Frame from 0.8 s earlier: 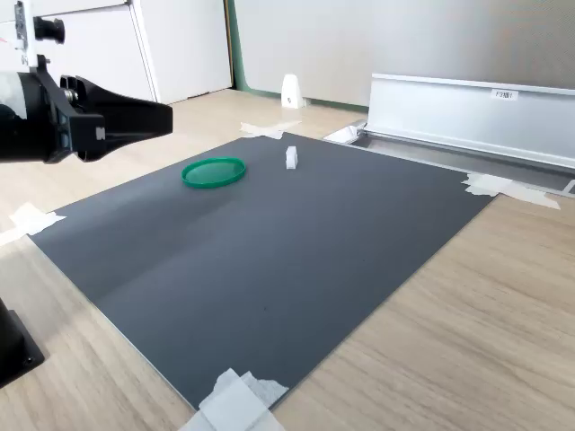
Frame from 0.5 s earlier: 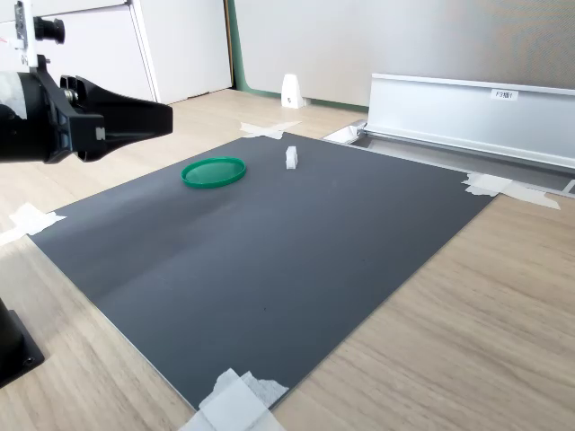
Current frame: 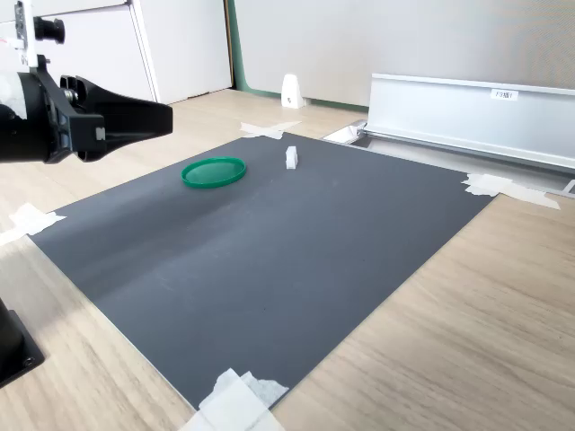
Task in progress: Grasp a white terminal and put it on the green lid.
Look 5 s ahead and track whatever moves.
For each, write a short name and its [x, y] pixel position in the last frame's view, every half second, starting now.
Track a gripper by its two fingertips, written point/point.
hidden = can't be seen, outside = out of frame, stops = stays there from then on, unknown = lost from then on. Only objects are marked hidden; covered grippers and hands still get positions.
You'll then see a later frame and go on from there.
gripper: [166, 126]/[166, 126] [166, 126]/[166, 126] [166, 125]/[166, 125] [170, 125]/[170, 125] [204, 124]/[204, 124] [244, 70]/[244, 70] [276, 88]/[290, 90] [273, 114]/[323, 116] [264, 146]/[307, 148] [272, 154]/[308, 156] [283, 160]/[296, 161]

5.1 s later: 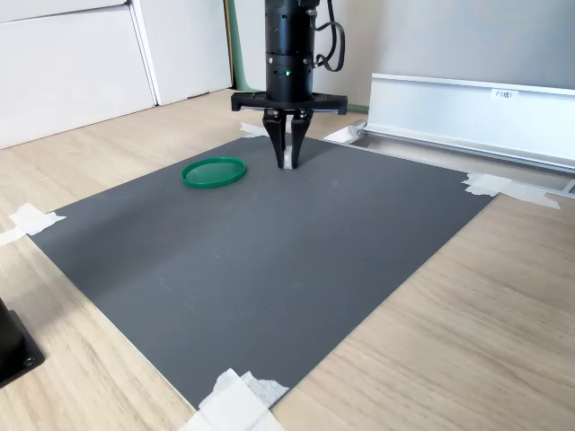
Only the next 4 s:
white terminal block: [288, 157] [243, 132] [220, 147] [212, 159] stops
gripper: [284, 160]/[292, 161] [242, 134]/[250, 134] [206, 156]/[214, 157] [207, 156]/[219, 156] [197, 151]/[231, 152] [276, 47]/[277, 47] outside [201, 66]/[201, 66] [172, 117]/[172, 117]

